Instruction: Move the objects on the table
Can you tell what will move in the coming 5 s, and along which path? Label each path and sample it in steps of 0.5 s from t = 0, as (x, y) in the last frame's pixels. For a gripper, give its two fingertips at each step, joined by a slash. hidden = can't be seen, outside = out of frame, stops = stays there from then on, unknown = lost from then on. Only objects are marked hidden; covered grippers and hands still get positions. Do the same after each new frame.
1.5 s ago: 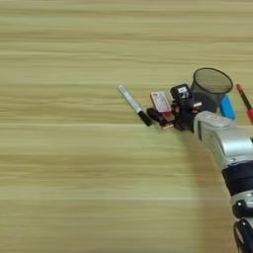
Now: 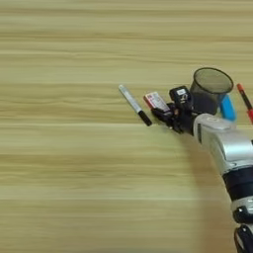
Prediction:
red and white small box: (157, 103) (192, 87) (227, 71) (251, 67) hidden hidden hidden hidden hidden hidden hidden
black robot gripper: (152, 110)/(165, 105) (186, 94)/(200, 90) (219, 77)/(234, 74) (248, 75)/(251, 73) outside outside outside outside (251, 101)/(251, 101) (244, 93)/(251, 91) (230, 90)/(251, 86)

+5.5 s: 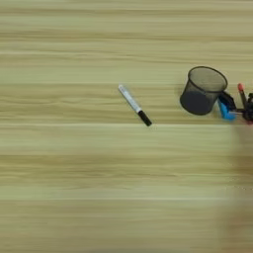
black mesh pen holder: (203, 91) (198, 89) (197, 89) (177, 85) (174, 85) stops
blue rectangular eraser: (227, 107) (227, 107) (227, 107) (227, 107) (227, 107) (227, 107) (227, 107) (227, 107) (225, 107) (221, 107) (215, 106)
black robot gripper: (219, 93)/(250, 87) (215, 92)/(247, 86) (213, 91)/(245, 85) (192, 87)/(222, 81) (190, 89)/(221, 83) (194, 96)/(225, 89) (197, 102)/(230, 95) (201, 109)/(234, 102) (205, 107)/(232, 103) (209, 109)/(227, 106) (209, 110)/(221, 107)

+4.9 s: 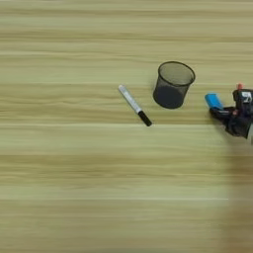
blue rectangular eraser: (216, 106) (208, 104) (200, 103) (197, 102) stops
black robot gripper: (211, 110)/(223, 108) (203, 108)/(214, 106) (195, 107)/(206, 104) (193, 105)/(208, 103) (208, 104)/(222, 102) (232, 103)/(239, 102) (251, 104)/(251, 102) (251, 108)/(251, 106) (251, 113)/(251, 110) (251, 113)/(251, 110) outside

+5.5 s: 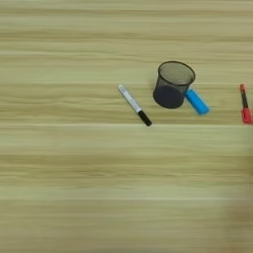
red and white small box: hidden (251, 92) (246, 85) (221, 92) (215, 100) stops
black robot gripper: outside (250, 98)/(251, 97) (237, 89)/(251, 88) (213, 97)/(228, 95) (208, 104)/(223, 101) (206, 104)/(226, 101) (212, 103)/(235, 100) (219, 102)/(244, 98) (226, 101)/(251, 97) (231, 104)/(251, 100) (231, 105)/(251, 101)

